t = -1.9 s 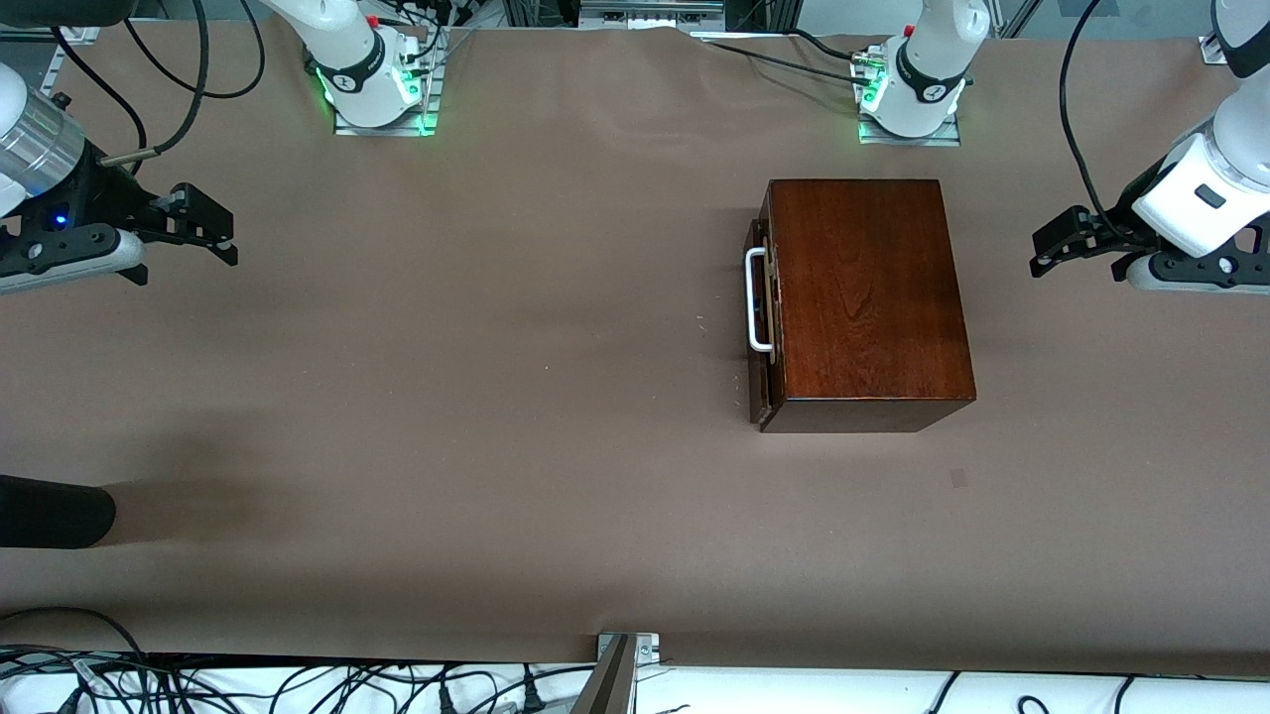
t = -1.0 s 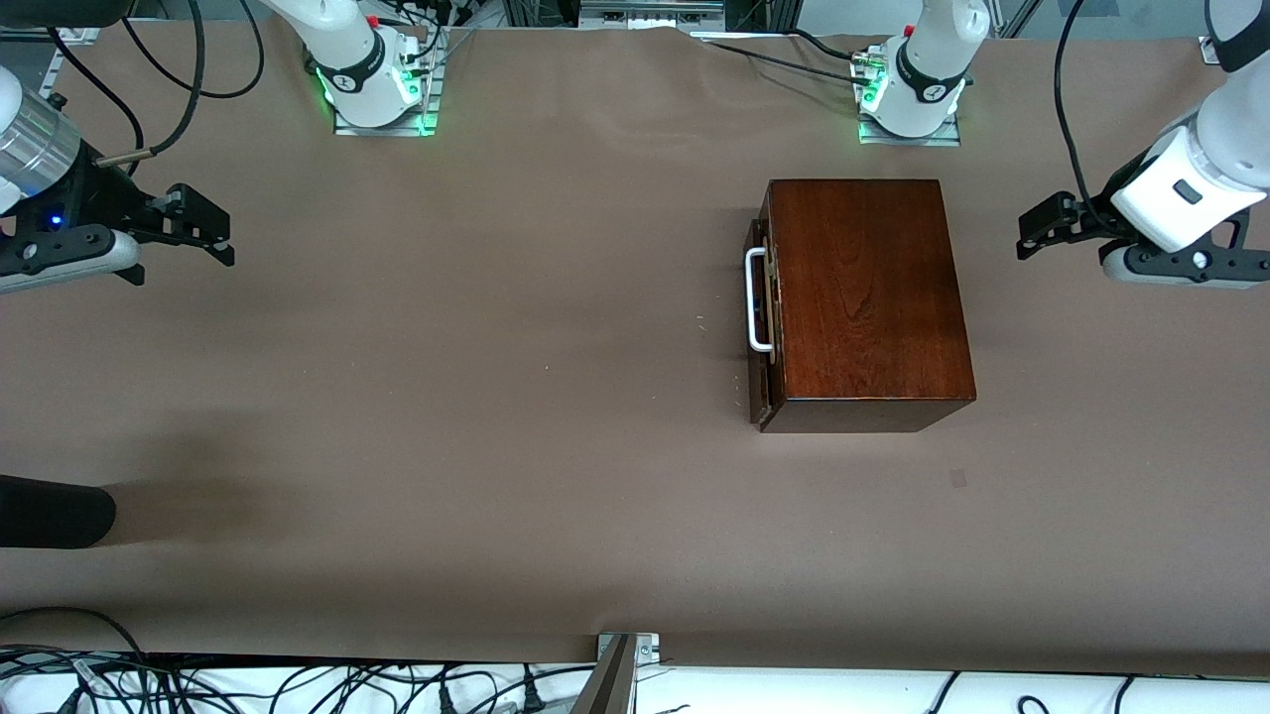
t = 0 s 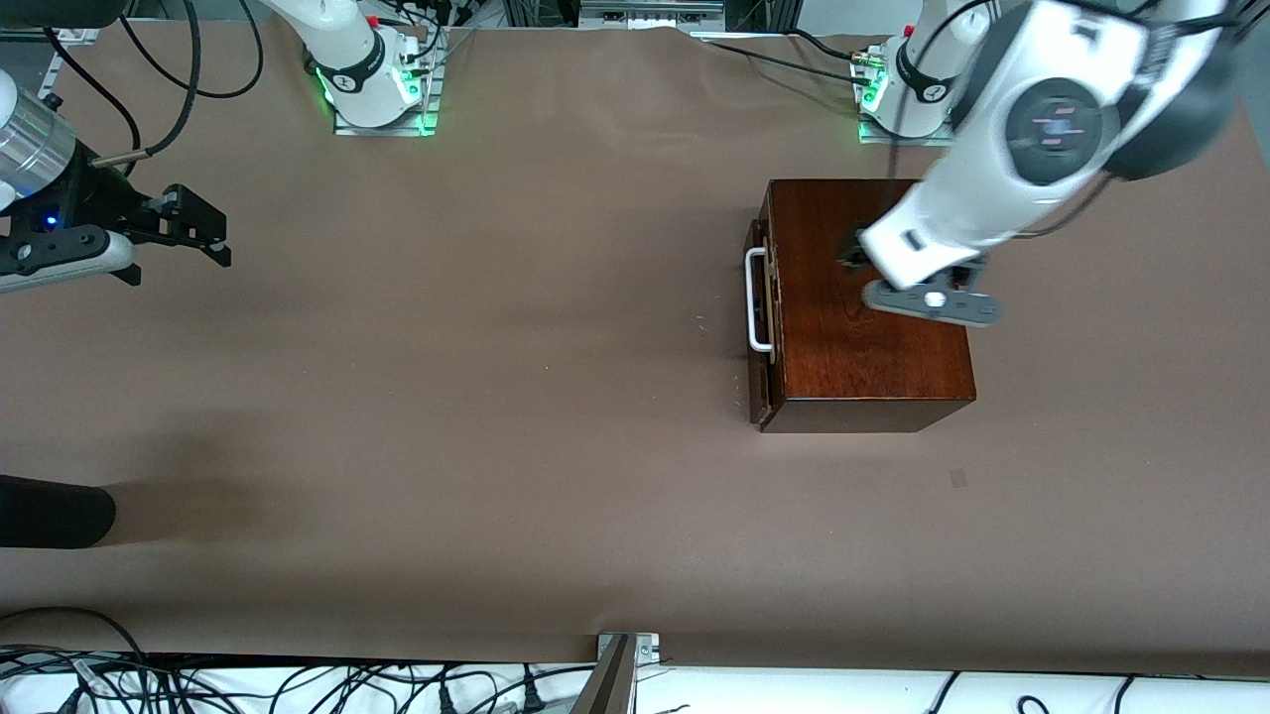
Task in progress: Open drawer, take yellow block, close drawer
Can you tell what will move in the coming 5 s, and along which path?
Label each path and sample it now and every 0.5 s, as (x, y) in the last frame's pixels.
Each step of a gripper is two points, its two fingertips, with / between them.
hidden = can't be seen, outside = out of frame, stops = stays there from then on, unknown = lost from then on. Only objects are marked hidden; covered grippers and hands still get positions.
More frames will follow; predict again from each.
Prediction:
wooden drawer with white handle: (810, 301) (810, 301) (810, 301) (810, 301) (810, 301) (792, 301) (765, 301) (738, 301) stops
robot's left gripper: (858, 260)/(929, 272) (749, 269)/(815, 274) (720, 280)/(779, 279) (715, 292)/(769, 289) (702, 298)/(756, 296) (681, 303)/(733, 300) (653, 301)/(706, 299) (625, 290)/(679, 289) (642, 268)/(701, 260) (768, 261)/(844, 254) (974, 302)/(1052, 302)
robot's right gripper: (142, 277)/(224, 261) (142, 277)/(224, 261) (143, 279)/(225, 262) (153, 285)/(234, 268) (159, 285)/(240, 267) (159, 285)/(240, 267) (159, 284)/(240, 267) (160, 284)/(240, 267) (178, 280)/(257, 257) (323, 263)/(390, 221) (567, 245)/(608, 191)

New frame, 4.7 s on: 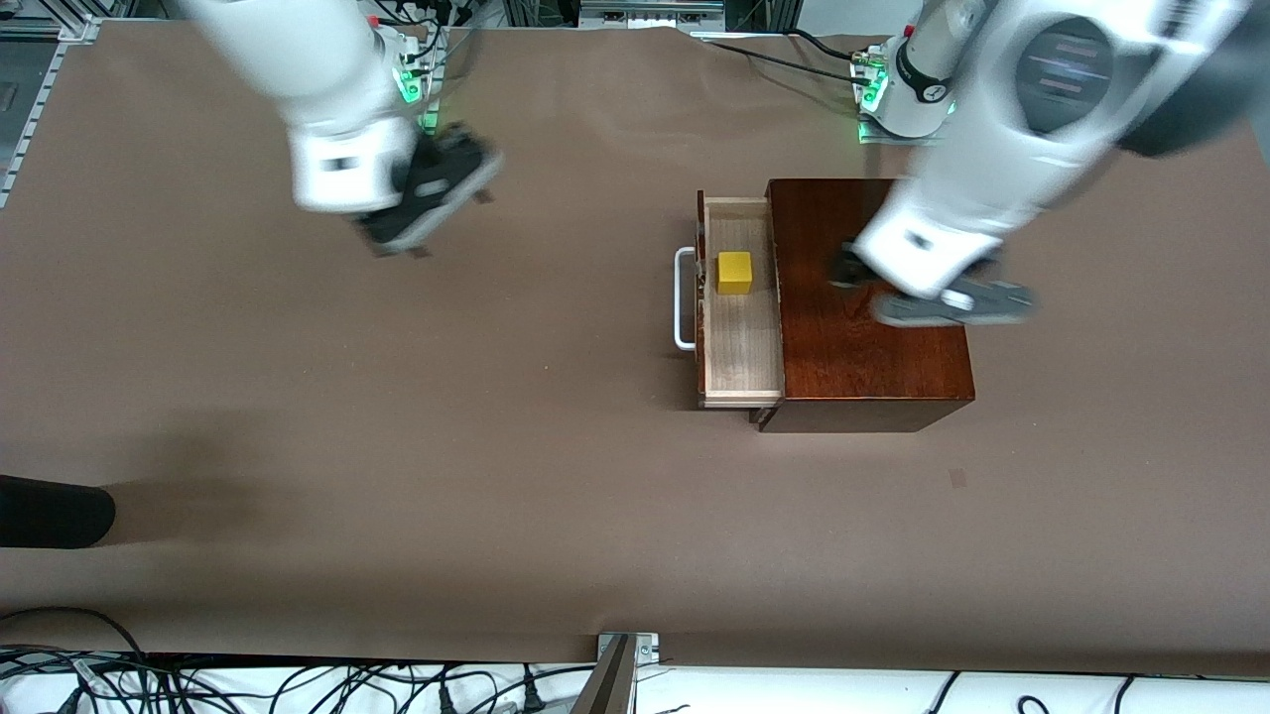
yellow block: (734, 272) (734, 272) (734, 272) (734, 272) (734, 272) (731, 272) (617, 300) (502, 328) (403, 351) (369, 349) (366, 346)
robot's left gripper: (851, 279)/(929, 275) (1006, 302)/(1084, 303) (1026, 250)/(1103, 251) (1022, 251)/(1099, 252) (1022, 251)/(1099, 252) (1022, 251)/(1099, 253) (1022, 251)/(1099, 253) (1012, 246)/(1090, 253) (876, 222)/(937, 267) (689, 193)/(717, 252) (649, 236)/(651, 294)
robot's right gripper: (418, 252)/(477, 202) (628, 255)/(658, 202) (723, 277)/(733, 229) (735, 280)/(740, 233) (731, 281)/(736, 235) (730, 288)/(733, 250) (721, 279)/(725, 251) (557, 302)/(581, 270) (360, 366)/(397, 341) (342, 357)/(375, 344) (351, 353)/(381, 345)

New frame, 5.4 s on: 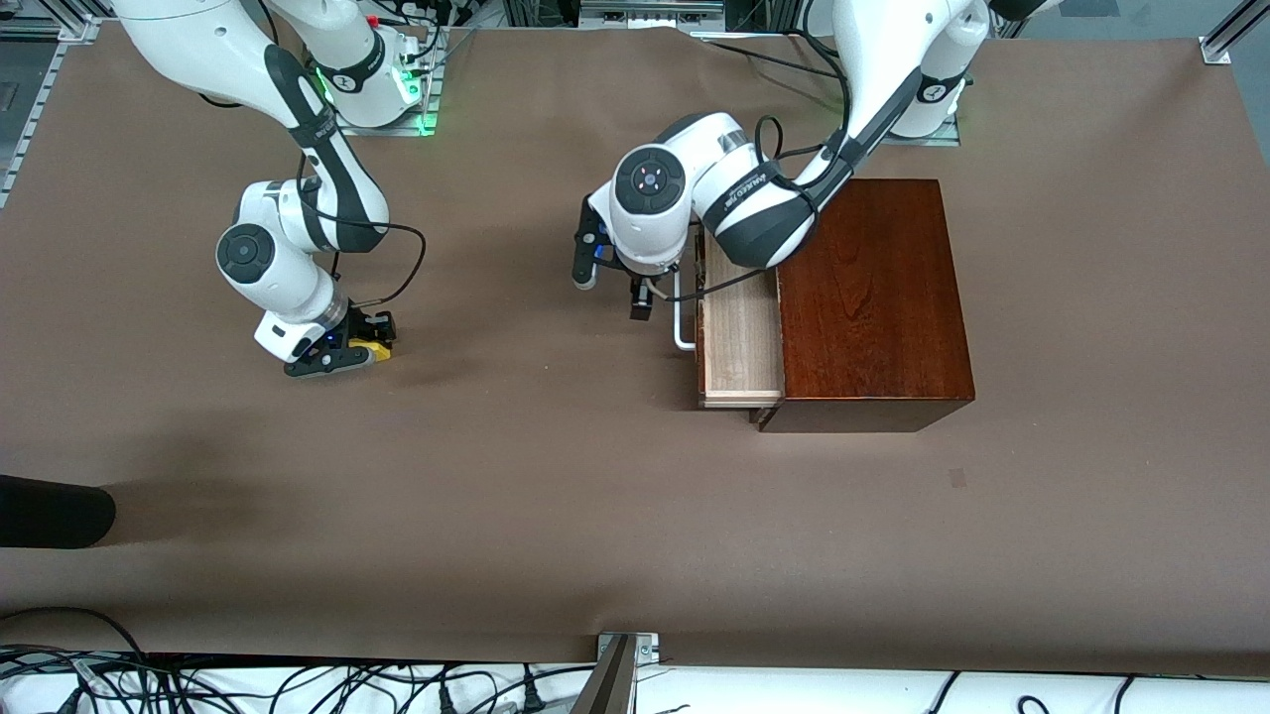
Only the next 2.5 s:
wooden drawer with white handle: (738, 301) (774, 301) (805, 301) stops
robot's left gripper: (654, 255)/(648, 309) (715, 258)/(712, 312) (749, 265)/(750, 320) (732, 266)/(735, 325) (874, 298)/(905, 365) (989, 328)/(1055, 377)
robot's right gripper: (353, 351)/(385, 345) (297, 353)/(355, 341) (178, 286)/(253, 269) (138, 262)/(221, 245) (126, 266)/(209, 253) (136, 268)/(214, 255)

